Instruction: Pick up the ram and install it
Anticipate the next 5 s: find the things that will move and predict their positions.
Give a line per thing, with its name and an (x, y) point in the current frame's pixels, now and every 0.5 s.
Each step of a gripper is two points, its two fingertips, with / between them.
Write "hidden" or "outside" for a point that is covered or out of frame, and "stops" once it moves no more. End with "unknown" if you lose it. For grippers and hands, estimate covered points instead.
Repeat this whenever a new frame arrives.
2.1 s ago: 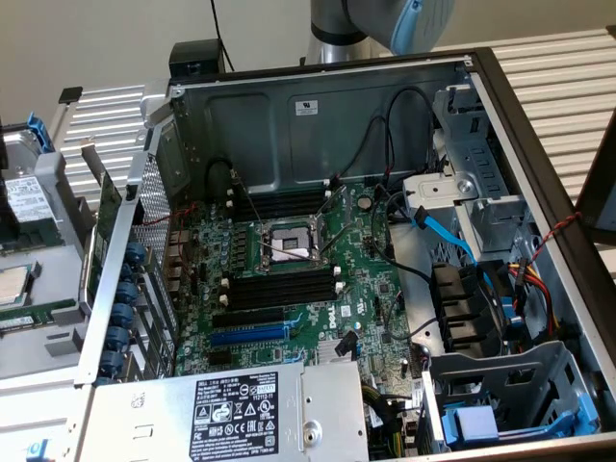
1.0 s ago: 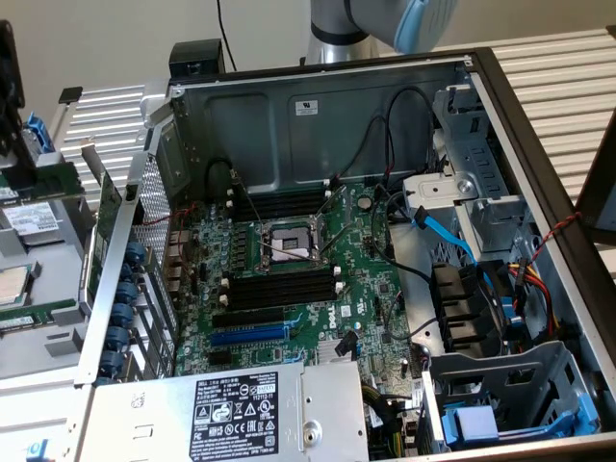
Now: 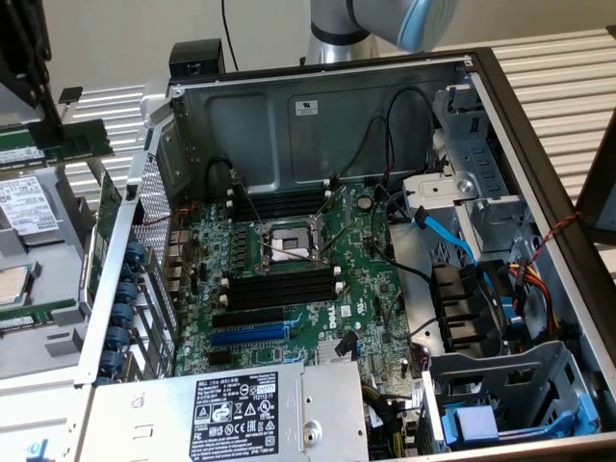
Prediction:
green RAM stick: (31, 146) (55, 142) (80, 138) (105, 136) (130, 135) (156, 136) (182, 137) (208, 138) (227, 140) (236, 145) (246, 149)
black two-finger gripper: (49, 146)/(50, 142) (73, 142)/(74, 138) (98, 138)/(99, 133) (123, 134)/(124, 129) (150, 134)/(150, 129) (176, 135)/(177, 131) (202, 137)/(203, 132) (229, 139)/(229, 134) (248, 142)/(248, 137) (257, 147)/(257, 142) (266, 152)/(266, 147)

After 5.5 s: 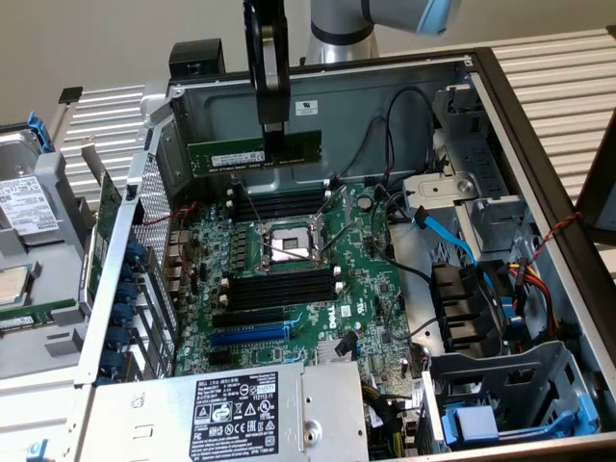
green RAM stick: (255, 154) (256, 154) (256, 153) (257, 153) (258, 155) (259, 159) (260, 164) (261, 173) (263, 179) (266, 184) (268, 190)
black two-finger gripper: (275, 157)/(275, 152) (276, 156)/(276, 152) (276, 156)/(276, 151) (276, 155)/(276, 150) (276, 157)/(276, 152) (277, 161)/(277, 156) (278, 166)/(278, 161) (279, 174)/(279, 169) (281, 179)/(281, 175) (283, 184)/(283, 180) (285, 190)/(285, 185)

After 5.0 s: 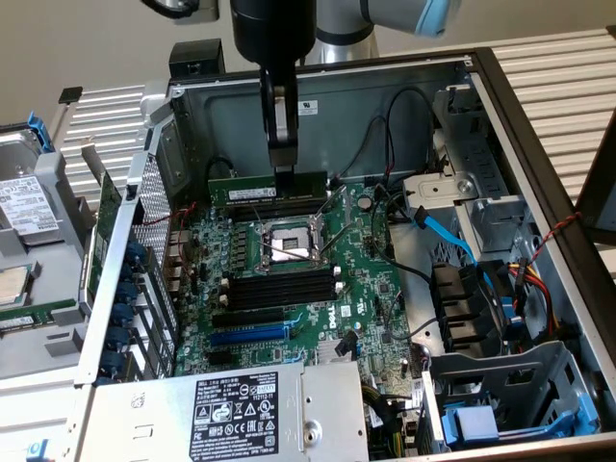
green RAM stick: (268, 190) (269, 197) (271, 206) (273, 216) (275, 224) (277, 232) (279, 238) (279, 243) (280, 247) (280, 252) (280, 256)
black two-finger gripper: (285, 190)/(285, 185) (287, 197)/(287, 193) (288, 206)/(288, 201) (290, 216)/(290, 211) (291, 224)/(291, 219) (292, 231)/(292, 226) (293, 237)/(293, 233) (294, 242)/(294, 238) (295, 247)/(295, 242) (295, 251)/(295, 247) (295, 256)/(295, 251)

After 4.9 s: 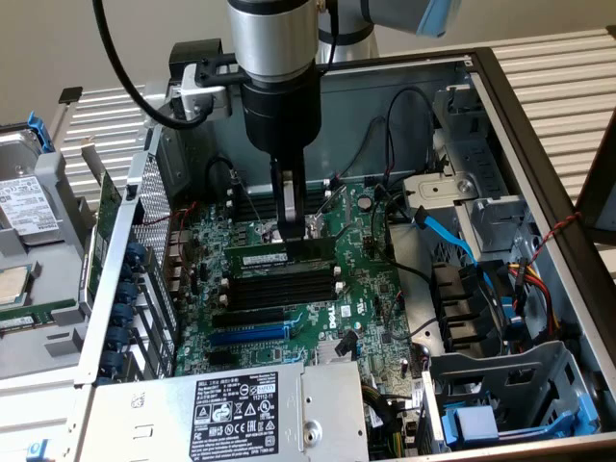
green RAM stick: (280, 255) (281, 261) (281, 263) (281, 267) (281, 270) (281, 272) (281, 274) stops
black two-finger gripper: (295, 255)/(295, 250) (295, 261)/(295, 256) (295, 264)/(295, 260) (295, 268)/(295, 263) (295, 270)/(295, 266) (295, 273)/(295, 268) (295, 275)/(295, 270) stops

